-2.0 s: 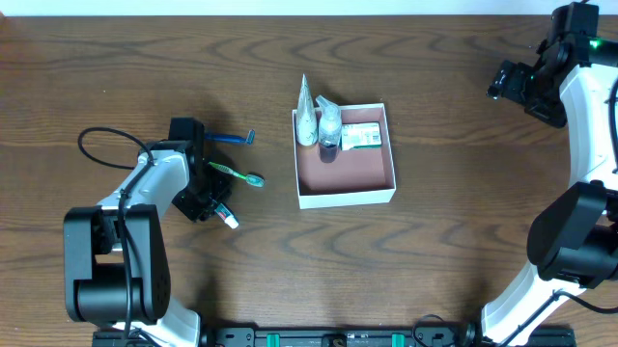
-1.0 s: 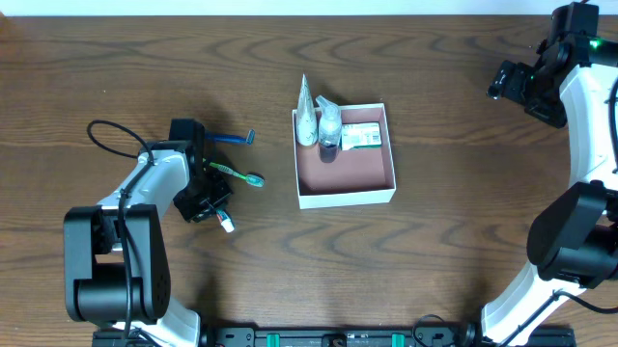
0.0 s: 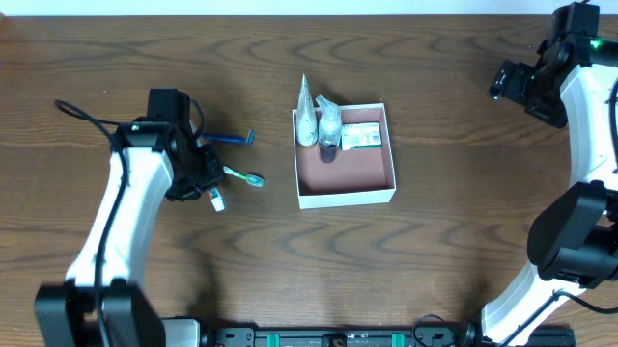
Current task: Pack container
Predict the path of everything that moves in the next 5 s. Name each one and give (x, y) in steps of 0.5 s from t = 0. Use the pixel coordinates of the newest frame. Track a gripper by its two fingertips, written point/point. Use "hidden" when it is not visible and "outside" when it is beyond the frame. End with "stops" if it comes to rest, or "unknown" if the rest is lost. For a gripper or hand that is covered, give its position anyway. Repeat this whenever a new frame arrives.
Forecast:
teal and red toothpaste tube: (207, 181) (258, 171) (294, 172) (326, 174) (339, 179) (348, 183) stops
robot's left gripper: (209, 184)/(213, 182) (262, 172)/(266, 171) (305, 167)/(309, 166) (330, 173)/(333, 171) (341, 156)/(344, 152) (346, 148)/(356, 124) (340, 156)/(363, 141) (252, 174)/(304, 174) (203, 178)/(245, 156) (215, 187)/(239, 151) (213, 186)/(230, 148)

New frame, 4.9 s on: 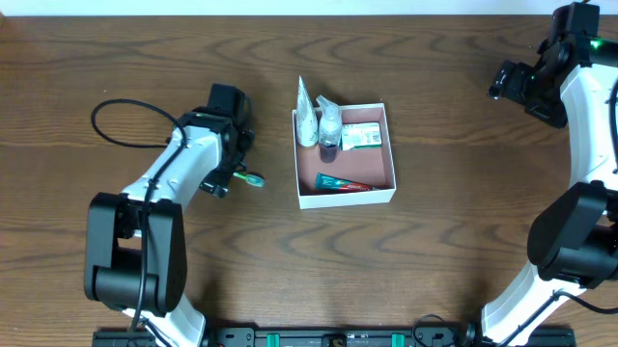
green and white toothbrush: (226, 170) (226, 170) (226, 170) (227, 170) (233, 159) (243, 138) (279, 131) (352, 143) (355, 159) hidden hidden
robot's left gripper: (215, 186)/(233, 148) (215, 186)/(233, 149) (222, 182)/(230, 167) (226, 175)/(227, 173) (227, 176)/(229, 175) (226, 148)/(227, 147) (300, 128)/(302, 129) (365, 146)/(367, 148) (341, 155)/(341, 157) (333, 139)/(341, 182) (322, 97)/(355, 138)

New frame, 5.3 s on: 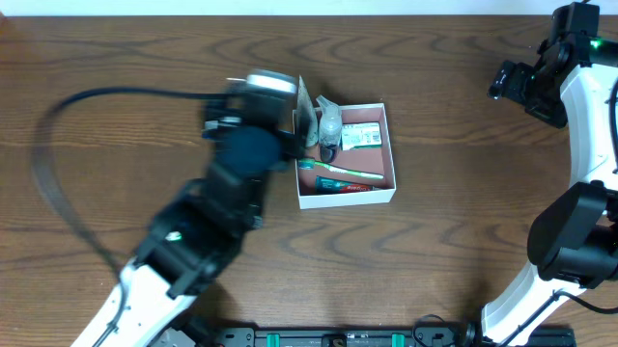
blue disposable razor: (229, 138) hidden hidden hidden (229, 138) (229, 138) (225, 140) (219, 143) (219, 146) (223, 142) (229, 129)
robot's left gripper: (220, 88)/(286, 93) (183, 119)/(230, 103) (209, 149)/(248, 127) (195, 121)/(235, 95) (194, 146)/(225, 116) (204, 161)/(233, 133) (206, 166)/(236, 139) (214, 161)/(228, 149) (219, 154)/(225, 149) (223, 156)/(226, 154) (218, 149)/(221, 147)

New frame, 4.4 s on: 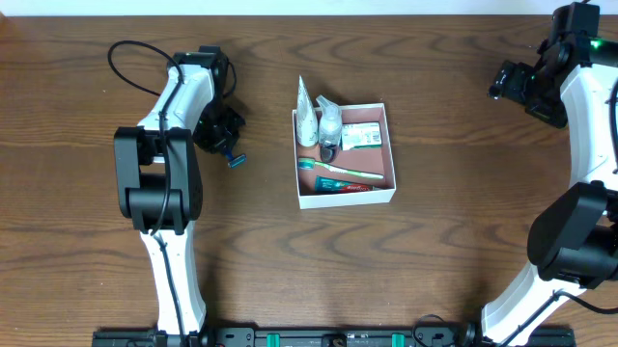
blue disposable razor: (222, 145) (228, 131) (234, 118) hidden hidden (337, 175) hidden hidden hidden (333, 173) (333, 173)
robot's left gripper: (223, 154)/(226, 152) (220, 157)/(224, 155) (222, 115)/(227, 114) (320, 133)/(325, 136) (339, 147)/(342, 151) (332, 139)/(339, 167) (331, 131)/(344, 166) (315, 138)/(335, 198) (268, 182)/(288, 243) (206, 194)/(263, 234) (134, 191)/(202, 199)

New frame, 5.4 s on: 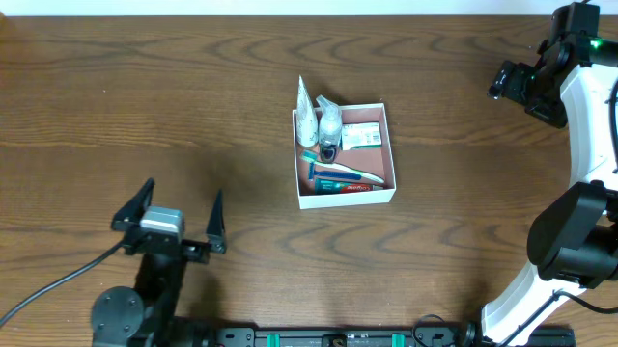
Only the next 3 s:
robot's left gripper: (155, 179)/(218, 189) (172, 177)/(229, 189) (186, 185)/(238, 197) (191, 191)/(241, 203) stops

